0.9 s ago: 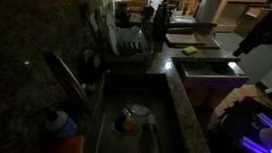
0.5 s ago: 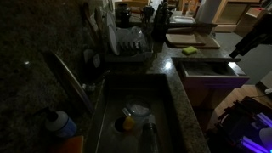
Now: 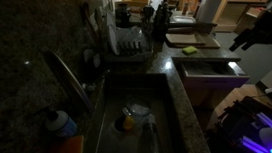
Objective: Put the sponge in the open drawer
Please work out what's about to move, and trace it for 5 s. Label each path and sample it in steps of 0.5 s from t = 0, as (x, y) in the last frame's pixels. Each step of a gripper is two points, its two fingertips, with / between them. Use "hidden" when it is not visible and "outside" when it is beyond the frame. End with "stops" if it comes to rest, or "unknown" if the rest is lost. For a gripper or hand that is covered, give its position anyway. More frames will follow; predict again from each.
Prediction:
gripper: (243, 49)/(232, 50) (250, 56)/(236, 55) (247, 51)/(232, 48) (234, 44)/(221, 38) (231, 45)/(219, 39) (223, 46)/(215, 41) (226, 46)/(216, 40) (212, 42)/(204, 34) (207, 40)/(198, 33) (203, 48)/(194, 42) (199, 50)/(190, 45)

